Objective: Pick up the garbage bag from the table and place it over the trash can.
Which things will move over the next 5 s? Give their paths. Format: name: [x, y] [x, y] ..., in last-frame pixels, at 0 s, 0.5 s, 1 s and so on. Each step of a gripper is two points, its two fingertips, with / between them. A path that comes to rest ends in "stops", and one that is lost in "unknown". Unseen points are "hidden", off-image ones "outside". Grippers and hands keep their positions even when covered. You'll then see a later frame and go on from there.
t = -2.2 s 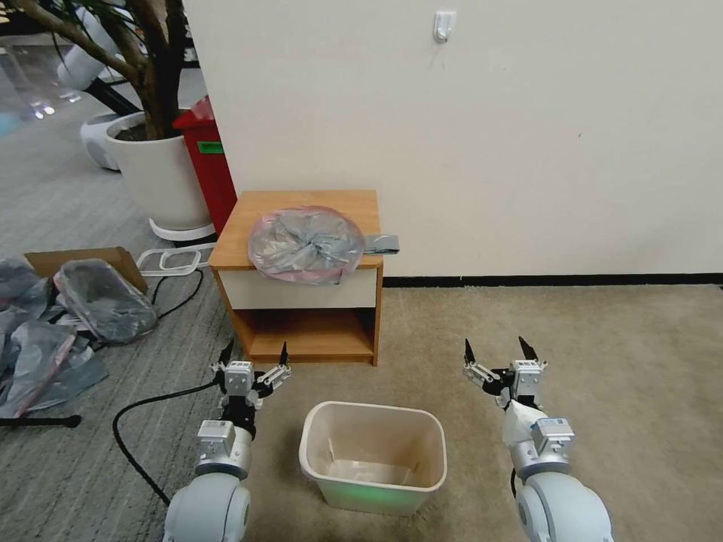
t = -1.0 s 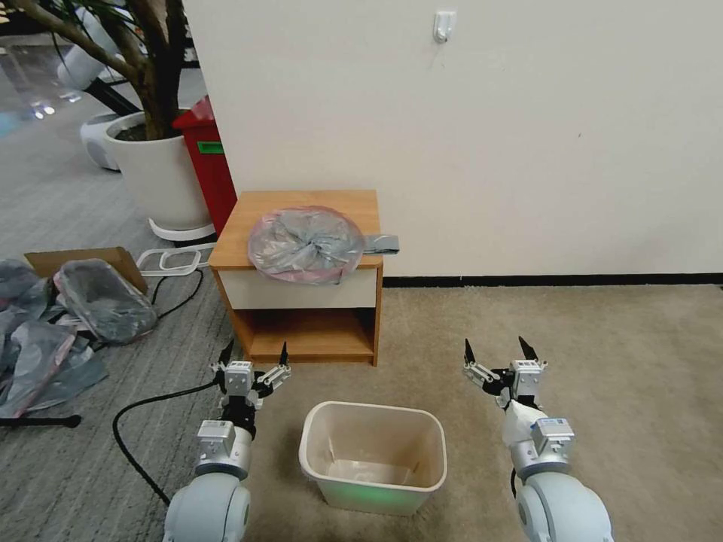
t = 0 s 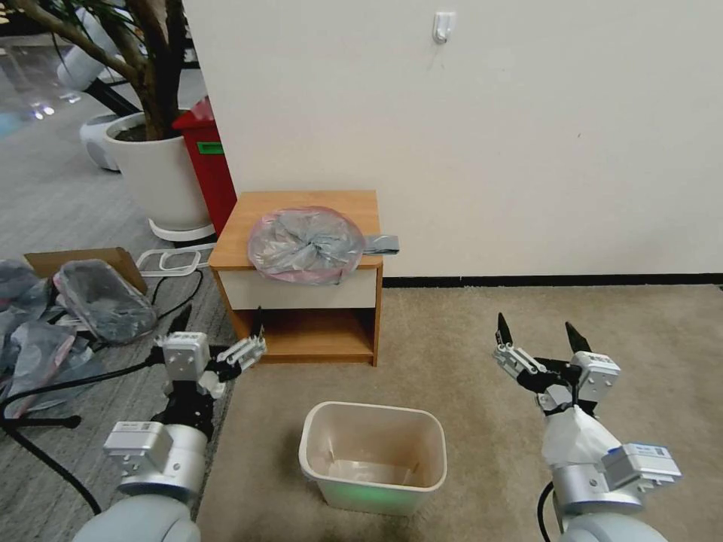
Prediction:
gray garbage bag with pink rim: [310, 245] [310, 245] [310, 245] [310, 245] [310, 245] [310, 247] [307, 278] [287, 386] [310, 457] [316, 464] [315, 462]
robot's left gripper: [193, 310]/[261, 311] [168, 329]/[236, 329] [159, 340]/[229, 338] [149, 347]/[220, 343] [146, 343]/[218, 339] [139, 338]/[213, 333] [140, 333]/[213, 328] [144, 325]/[217, 321] [148, 321]/[219, 316] [151, 319]/[222, 315] [162, 319]/[231, 315]
robot's right gripper: [565, 327]/[500, 318] [529, 313]/[476, 303] [422, 269]/[412, 238] [398, 265]/[390, 233] [389, 249]/[383, 230] [384, 240]/[384, 239] [386, 253]/[386, 253] [346, 360]/[346, 360] [392, 406]/[392, 406] [412, 428]/[406, 421] [442, 438]/[416, 413]

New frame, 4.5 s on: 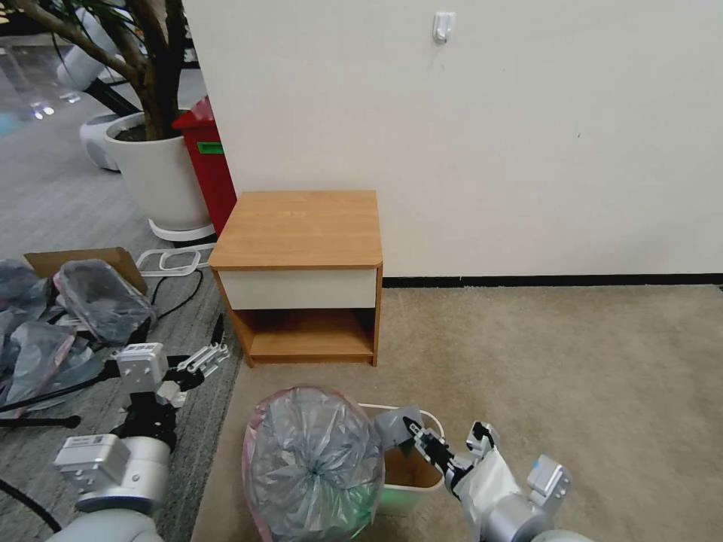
gray garbage bag with pink rim: [316, 464] [315, 462] [313, 461] [314, 461] [314, 461] [314, 461] [317, 460] [345, 457] [347, 454] [349, 451] [351, 444]
robot's left gripper: [151, 319]/[222, 315] [162, 319]/[231, 315] [200, 369]/[263, 367] [220, 412]/[277, 410] [237, 432]/[288, 430] [255, 439]/[296, 438] [265, 437]/[305, 436] [292, 429]/[331, 431] [286, 426]/[324, 425] [290, 430]/[326, 429] [300, 434]/[330, 433]
robot's right gripper: [412, 428]/[406, 421] [442, 438]/[416, 413] [457, 431]/[423, 399] [454, 428]/[420, 397] [453, 431]/[420, 399] [451, 432]/[418, 400] [448, 433]/[415, 401] stops

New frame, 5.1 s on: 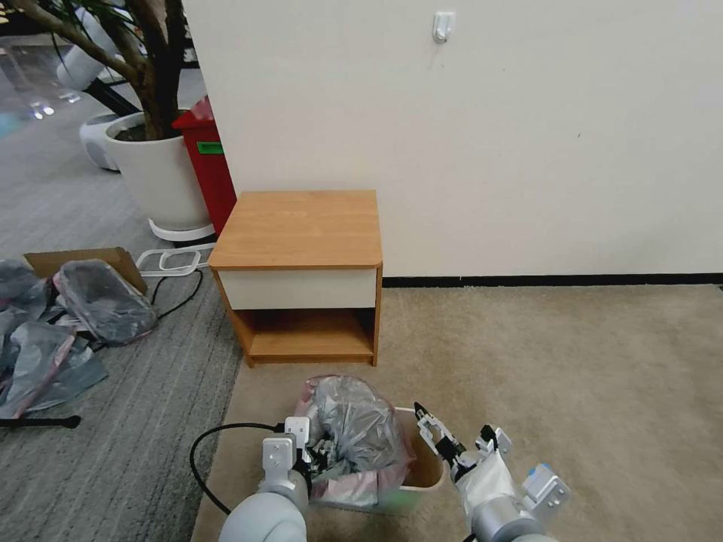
gray garbage bag with pink rim: [351, 443] [348, 428] [345, 413] [345, 383] [347, 379] [349, 379] [351, 381] [369, 376] [386, 373] [386, 376] [376, 369]
beige plastic trash can: [373, 457] [369, 438] [366, 419] [374, 390] [378, 383] [381, 380] [380, 379] [384, 382] [389, 385] [388, 384] [377, 375]
robot's left gripper: [300, 434]/[328, 433] [307, 435]/[318, 434] [308, 403]/[311, 403] [313, 370]/[315, 370] [311, 363]/[314, 363] [316, 366]/[318, 365] [316, 371]/[319, 371] [315, 375]/[318, 374] [324, 375]/[327, 374] [321, 371]/[324, 370] [313, 370]/[315, 369]
robot's right gripper: [449, 438]/[416, 406] [450, 439]/[417, 407] [430, 424]/[391, 408] [424, 362]/[375, 363] [405, 360]/[365, 356] [389, 354]/[373, 354] [384, 352]/[383, 352] [418, 314]/[418, 314] [448, 313]/[448, 313] [469, 328]/[457, 326] [496, 332]/[459, 324]

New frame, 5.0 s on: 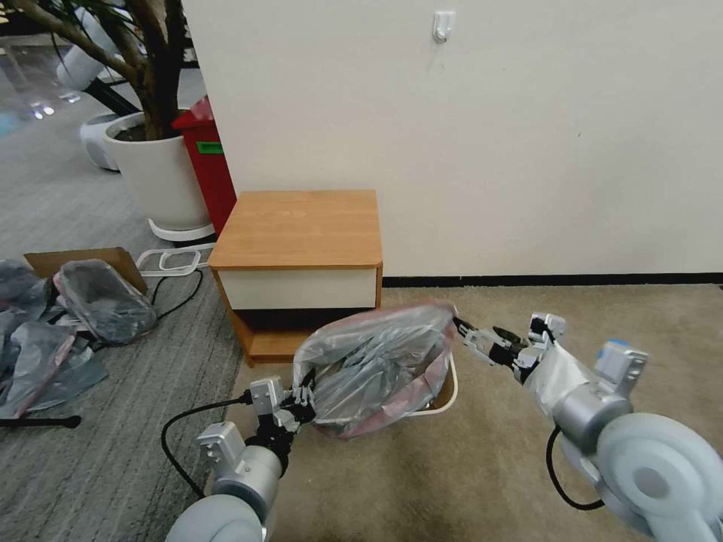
gray garbage bag with pink rim: [375, 367] [351, 358] [336, 349] [347, 350] [359, 351] [361, 355] [360, 358] [363, 359] [369, 363] [363, 373] [363, 377]
beige plastic trash can: [376, 374] [352, 365] [337, 356] [348, 357] [360, 359] [360, 362] [359, 363] [360, 365] [364, 370] [358, 379] [359, 383]
robot's left gripper: [312, 370]/[314, 370] [286, 356]/[288, 356] [274, 348]/[277, 348] [291, 351]/[293, 350] [296, 353]/[298, 353] [299, 356]/[301, 355] [293, 367]/[295, 366] [297, 367]/[298, 367] [305, 375]/[306, 374] [290, 387]/[291, 386] [297, 391]/[299, 390]
robot's right gripper: [494, 329]/[456, 319] [471, 349]/[426, 340] [420, 385]/[374, 373] [423, 385]/[388, 369] [417, 375]/[405, 370] [416, 372]/[416, 372] [432, 384]/[432, 384] [438, 373]/[438, 373] [447, 366]/[447, 366] [453, 351]/[431, 347] [447, 332]/[407, 325]

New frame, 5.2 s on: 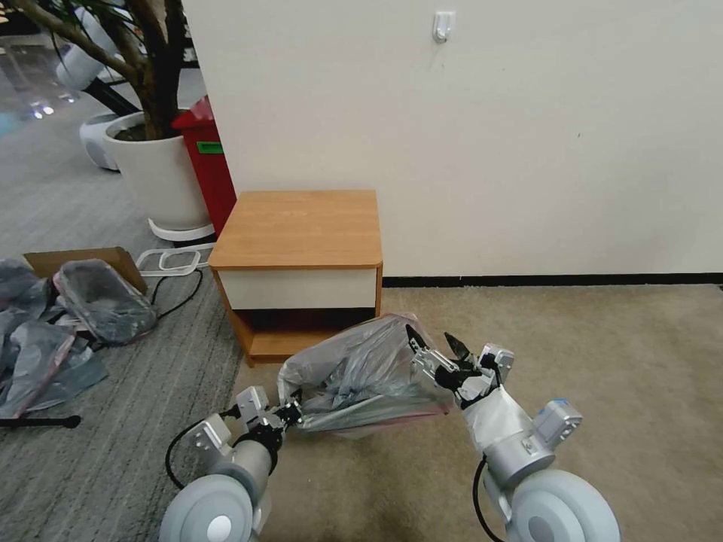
gray garbage bag with pink rim: [365, 377] [371, 376] [376, 375] [377, 375] [381, 372] [384, 370] [370, 369] [356, 376] [351, 379] [360, 384] [369, 383]
beige plastic trash can: [360, 383] [366, 382] [372, 382] [376, 381] [379, 377] [381, 374] [368, 372] [356, 380] [351, 383] [360, 387] [369, 387]
robot's left gripper: [299, 391]/[301, 390] [303, 391]/[305, 390] [309, 394]/[310, 393] [316, 391]/[317, 391] [323, 386]/[325, 385] [327, 382]/[328, 381] [308, 374]/[310, 373] [298, 377]/[299, 376] [294, 365]/[296, 365] [304, 367]/[306, 367] [309, 363]/[311, 363]
robot's right gripper: [447, 336]/[408, 328] [438, 329]/[426, 326] [433, 321]/[433, 321] [436, 323]/[436, 323] [450, 334]/[449, 334] [454, 342]/[454, 342] [471, 331]/[453, 325] [418, 287]/[382, 305] [335, 359]/[329, 371] [327, 371]/[327, 372] [349, 382]/[349, 382]

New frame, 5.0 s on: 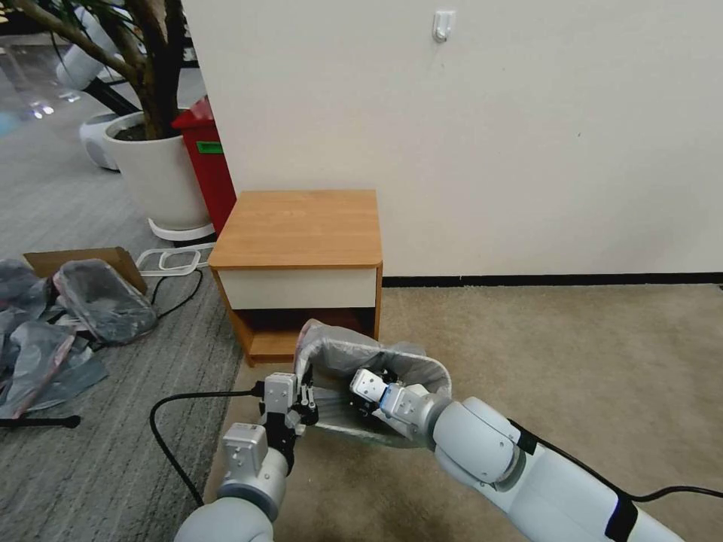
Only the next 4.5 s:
gray garbage bag with pink rim: [369, 383] [381, 386] [390, 389] [396, 392] [393, 390] [384, 394] [380, 417] [376, 439] [368, 447] [359, 446]
beige plastic trash can: [369, 387] [381, 392] [390, 396] [396, 399] [393, 397] [383, 401] [379, 423] [375, 445] [367, 456] [358, 458]
robot's left gripper: [309, 363]/[311, 363] [320, 364]/[322, 364] [329, 367]/[331, 367] [332, 366]/[335, 367] [323, 368]/[325, 368] [323, 384]/[325, 383] [321, 408]/[323, 407] [317, 431]/[319, 430] [307, 444]/[309, 444] [291, 446]/[317, 443]
robot's right gripper: [349, 382]/[349, 382] [360, 379]/[360, 379] [369, 378]/[369, 378] [375, 381]/[375, 381] [364, 388]/[364, 388] [360, 377]/[360, 377] [405, 339]/[405, 339] [489, 365]/[456, 373] [525, 379]/[461, 388] [528, 377]/[463, 385]

